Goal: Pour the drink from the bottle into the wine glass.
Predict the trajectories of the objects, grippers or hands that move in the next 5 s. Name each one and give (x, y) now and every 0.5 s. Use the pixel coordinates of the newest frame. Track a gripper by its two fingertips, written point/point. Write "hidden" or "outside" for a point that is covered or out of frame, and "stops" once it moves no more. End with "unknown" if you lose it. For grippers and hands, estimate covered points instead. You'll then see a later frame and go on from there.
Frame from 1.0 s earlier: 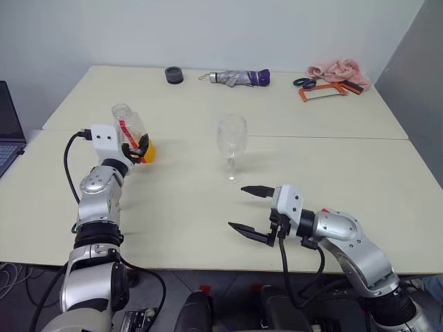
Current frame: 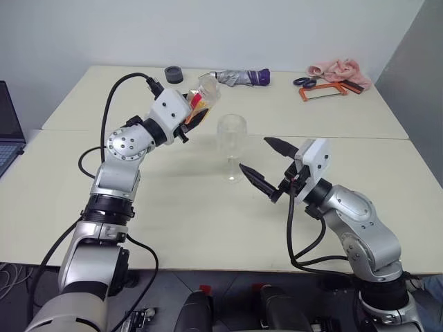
clear plastic bottle of orange drink: (197, 102) (198, 98) (197, 90) (197, 84) (196, 80) (196, 75) (197, 73) (198, 70) (198, 71) (201, 71) (204, 70)
left gripper: (188, 93)/(208, 109) (201, 84)/(203, 110) (202, 78)/(197, 105) (202, 73)/(196, 100) (202, 69)/(196, 97) (202, 65)/(195, 94) (203, 62)/(196, 91) (205, 59)/(196, 89) (205, 61)/(197, 90) (207, 60)/(200, 90) (210, 59)/(204, 89)
right gripper: (239, 163)/(263, 138) (241, 164)/(266, 140) (243, 168)/(268, 146) (243, 169)/(268, 147) (242, 168)/(269, 147) (242, 167)/(270, 147) (238, 172)/(266, 152) (237, 175)/(265, 154) stops

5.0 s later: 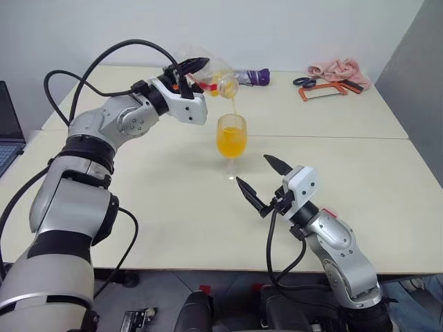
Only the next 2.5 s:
clear plastic bottle of orange drink: (204, 70) (186, 100) (152, 131) (142, 140) stops
left gripper: (210, 59)/(204, 89) (180, 90)/(192, 107) (135, 131)/(160, 130) (123, 142)/(156, 144) (119, 155)/(152, 159) (118, 171)/(151, 171)
right gripper: (235, 176)/(263, 155) (230, 181)/(255, 156) (218, 188)/(237, 159) (208, 185)/(226, 154) (222, 202)/(239, 174) (263, 182)/(288, 171)

